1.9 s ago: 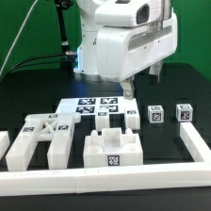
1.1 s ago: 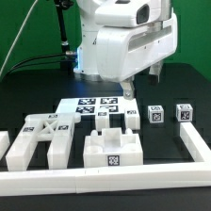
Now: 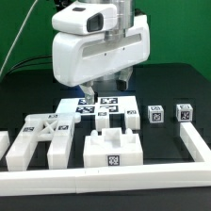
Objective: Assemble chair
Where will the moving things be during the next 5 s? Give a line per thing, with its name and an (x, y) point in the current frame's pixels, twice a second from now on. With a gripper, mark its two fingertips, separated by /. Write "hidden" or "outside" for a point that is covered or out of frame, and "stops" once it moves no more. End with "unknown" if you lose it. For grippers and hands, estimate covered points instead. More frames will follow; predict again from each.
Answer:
white chair seat: (113, 149) (113, 149) (113, 149) (113, 149) (113, 149) (124, 148) (124, 148) (146, 151) (164, 153) (168, 153) (167, 153)
white two-finger robot gripper: (94, 103)/(121, 90) (82, 108)/(123, 101) (76, 120)/(119, 116) (75, 138)/(118, 136) (76, 150)/(113, 148) (91, 149)/(98, 148) (91, 149)/(98, 148) (112, 155)/(119, 154) (130, 158)/(137, 158) (131, 158)/(145, 158) (117, 158)/(159, 157)

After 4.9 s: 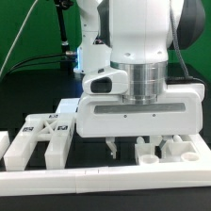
white chair leg: hidden hidden (132, 118) (132, 118) (132, 118) (132, 118) (132, 118) (132, 118) (135, 118) (138, 118) (139, 100)
white two-finger robot gripper: (118, 159)/(159, 158) (116, 158)/(159, 157) (114, 135)/(157, 135) (113, 121)/(154, 121) (113, 116)/(153, 116) (115, 114)/(153, 114) (117, 116)/(155, 116) (118, 118)/(156, 118) (124, 118)/(151, 118) (130, 118)/(145, 118) (130, 98)/(149, 98)

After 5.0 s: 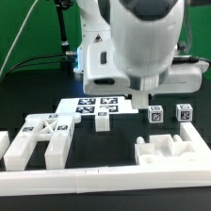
white chair seat: (167, 153) (167, 153) (167, 153) (167, 153) (167, 153) (167, 153) (165, 153) (162, 153) stops
white chair leg: (139, 100) (153, 96) (166, 98) (178, 101) (186, 111) (193, 128) (191, 132) (189, 136) (187, 137) stops
white two-finger robot gripper: (130, 98)/(149, 98) (143, 95)/(166, 94) (155, 94)/(178, 93) (165, 95)/(189, 92) (172, 104)/(197, 99) (180, 120)/(204, 117) (178, 125)/(202, 122) (175, 131)/(199, 127) (168, 133)/(205, 127) (163, 133)/(209, 127) (161, 120)/(207, 115)

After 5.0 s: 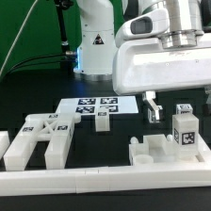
white chair seat: (162, 154) (162, 154) (164, 153) (166, 153) (168, 153) stops
white chair leg: (186, 138) (186, 138) (188, 138) (190, 138) (192, 138) stops
white two-finger robot gripper: (161, 120)/(207, 115) (167, 131)/(209, 122) (171, 129)/(207, 126) (175, 128)/(203, 130) (179, 126)/(199, 134) (169, 127)/(209, 133) (167, 132)/(209, 129) (173, 135)/(209, 130) (180, 135)/(205, 134) (177, 133)/(200, 139) (174, 131)/(203, 143)

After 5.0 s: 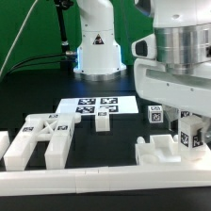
white two-finger robot gripper: (174, 131)/(203, 143) (166, 136)/(209, 136) (169, 137)/(209, 133) (171, 135)/(209, 138) (174, 133)/(209, 142) (177, 131)/(209, 147) (171, 136)/(209, 140) (175, 138)/(208, 140) (180, 136)/(200, 144) (186, 135)/(194, 148) (183, 132)/(208, 146)

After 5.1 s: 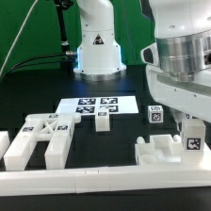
white two-finger robot gripper: (181, 132)/(209, 145) (175, 137)/(209, 145) (176, 138)/(204, 144) (178, 136)/(197, 147) (181, 131)/(198, 151) (180, 129)/(205, 151) (172, 132)/(209, 143) (171, 141)/(209, 144) (173, 143)/(199, 147) (172, 136)/(184, 140) (158, 129)/(179, 133)

